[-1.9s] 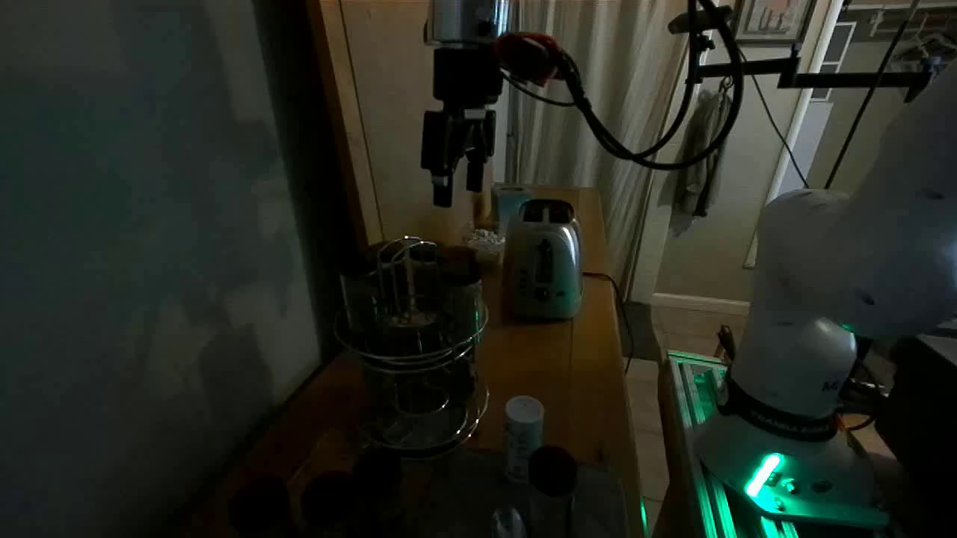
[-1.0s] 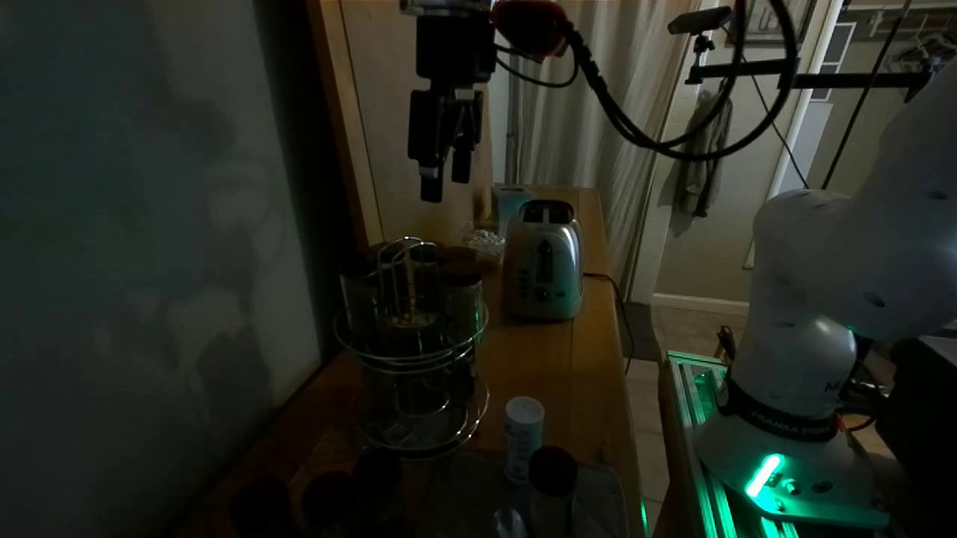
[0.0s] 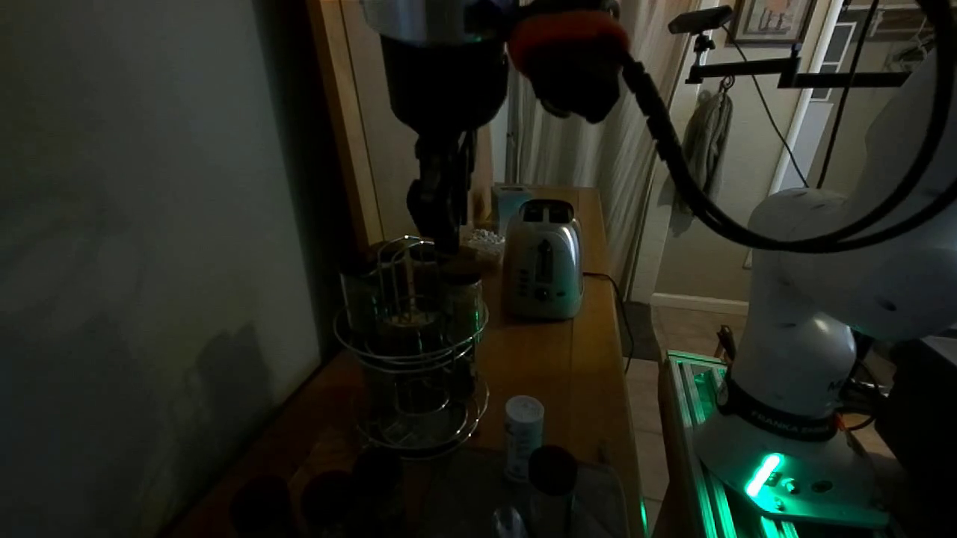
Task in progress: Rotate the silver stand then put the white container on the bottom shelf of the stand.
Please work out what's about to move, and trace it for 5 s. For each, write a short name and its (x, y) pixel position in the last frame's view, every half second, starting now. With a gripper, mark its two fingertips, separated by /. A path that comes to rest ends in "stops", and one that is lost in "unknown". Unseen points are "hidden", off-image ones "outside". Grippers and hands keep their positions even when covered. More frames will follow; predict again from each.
gripper: (454, 218)/(445, 247) (461, 284)/(461, 285) (470, 315)/(469, 322) (459, 332)/(454, 367) (438, 369)/(438, 369) (427, 368)/(427, 369) (427, 372)/(427, 372) (428, 364)/(428, 364) (435, 355)/(435, 356) (456, 352)/(456, 353) (468, 332)/(468, 333)

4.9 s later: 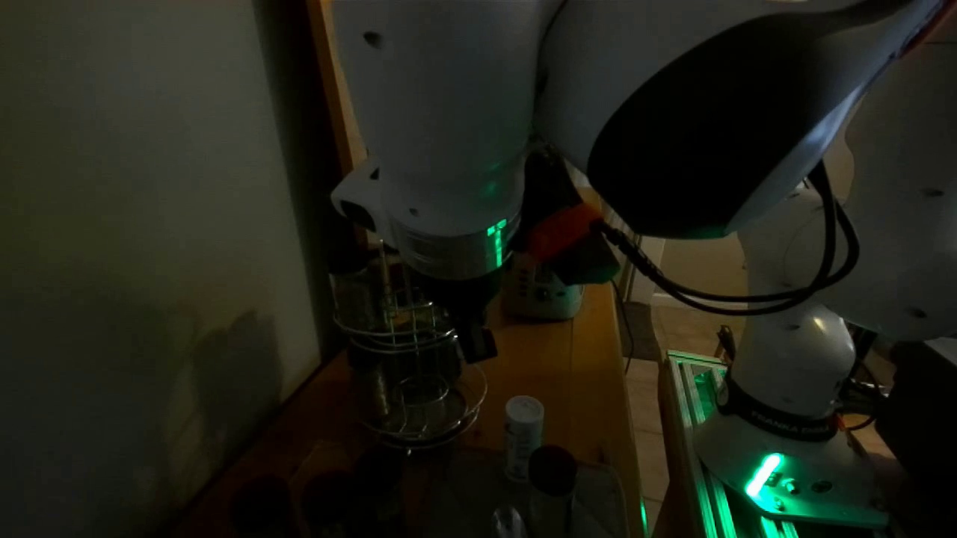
gripper: (464, 334)/(464, 334) (488, 330)/(488, 330) (500, 323)/(500, 323) (496, 310)/(496, 311) (495, 310)/(495, 311) (507, 293)/(511, 317) (539, 288)/(548, 340) (550, 304)/(556, 353) (553, 312)/(561, 362) (558, 353)/(571, 413) (547, 377)/(548, 439)

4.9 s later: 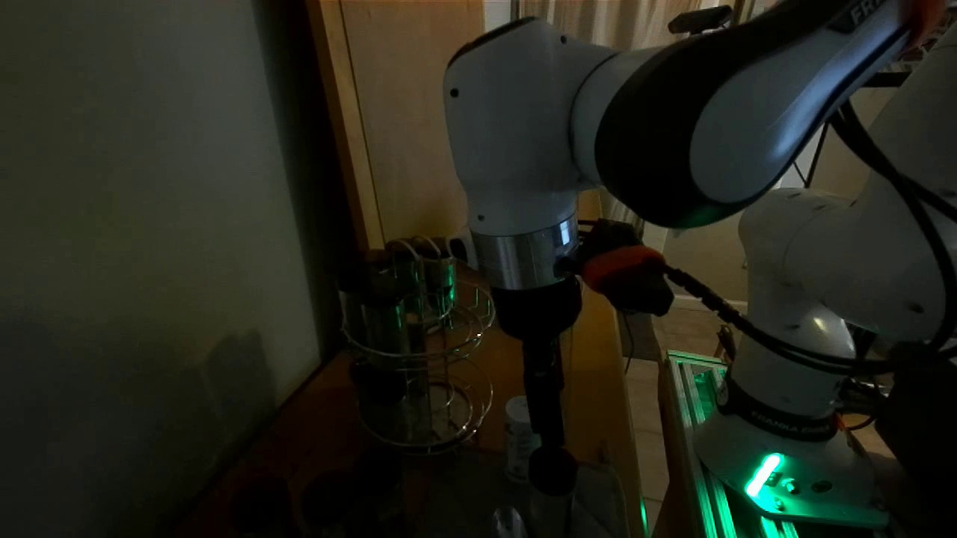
white container: (522, 439) (522, 439) (522, 439) (522, 439) (523, 439) (523, 436) (522, 426) (521, 409) (527, 397) (538, 387) (547, 377)
gripper: (550, 375)/(552, 437) (537, 381)/(530, 439) (536, 386)/(528, 433) (537, 378)/(526, 436) (536, 374)/(523, 431) (534, 386)/(525, 424) (532, 392)/(525, 421) (531, 370)/(516, 392) (542, 367)/(523, 385) (553, 356)/(531, 371) (566, 348)/(540, 361)

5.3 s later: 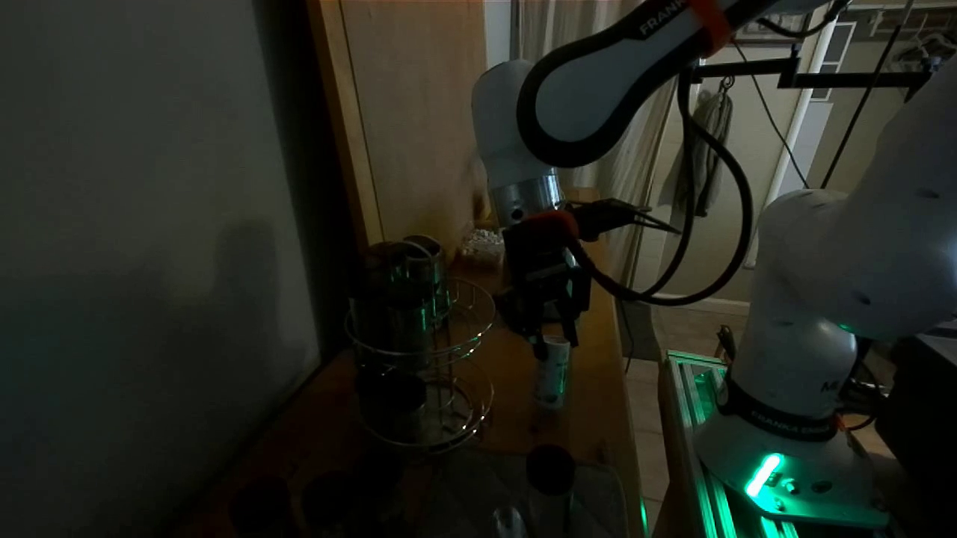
white container: (553, 372) (565, 372) (559, 360) (537, 349) (509, 340) (492, 338) (487, 347) (484, 345) (480, 346) (477, 351) (474, 357)
gripper: (571, 344)/(544, 356) (585, 343)/(557, 355) (581, 338)/(551, 347) (561, 327)/(530, 328) (537, 322)/(506, 319) (519, 322)/(489, 316) (514, 330)/(485, 325) (512, 329)/(483, 323) (507, 327)/(478, 320) (504, 329)/(475, 322) (489, 327)/(485, 326)

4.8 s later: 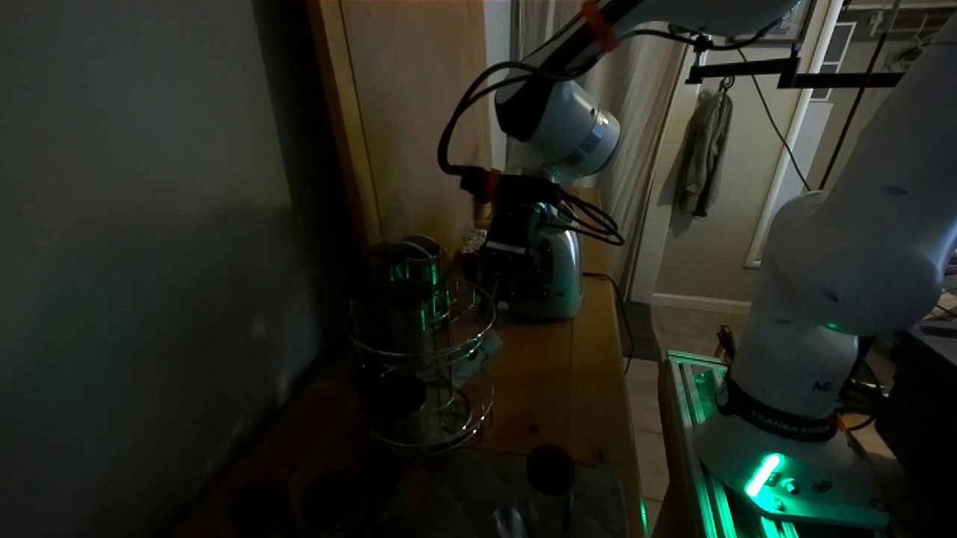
gripper: (492, 327)/(482, 325) (497, 328)/(477, 323) (512, 323)/(466, 310) (527, 342)/(477, 332) (537, 356)/(487, 349) (537, 355)/(484, 350) (530, 354)/(476, 349) (520, 360)/(479, 355) (514, 360)/(483, 357) (509, 356)/(478, 351) (496, 346)/(464, 340)

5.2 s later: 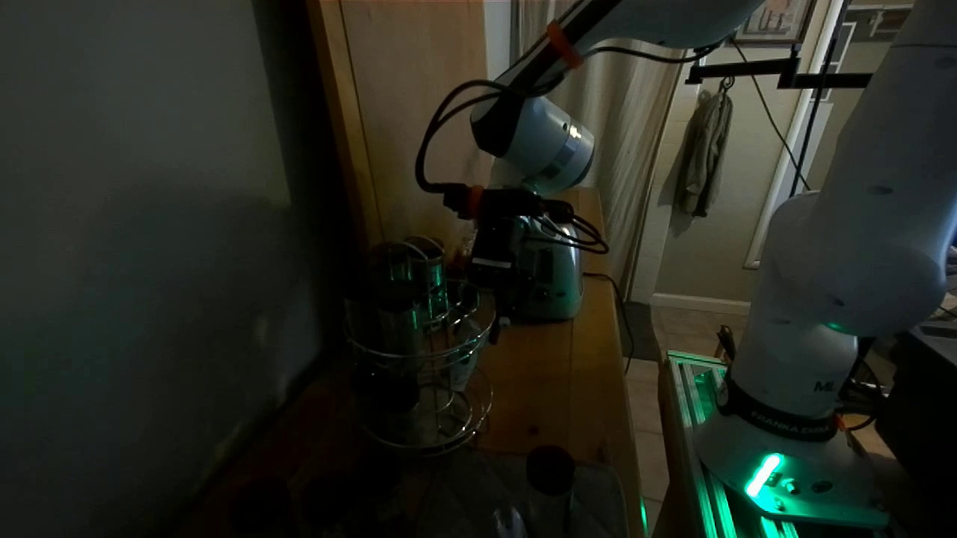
white container: (467, 356) (467, 356) (469, 357) (470, 357) (470, 357) (470, 357) (470, 357) (470, 362) (471, 373) stops
gripper: (494, 344)/(462, 338) (495, 344)/(463, 339) (494, 338)/(462, 332) (497, 335)/(458, 327) (509, 331)/(457, 322) (518, 350)/(466, 343) (520, 355)/(468, 350) (511, 359)/(468, 356) (492, 362)/(477, 360) (481, 354)/(471, 352) (495, 334)/(455, 328)

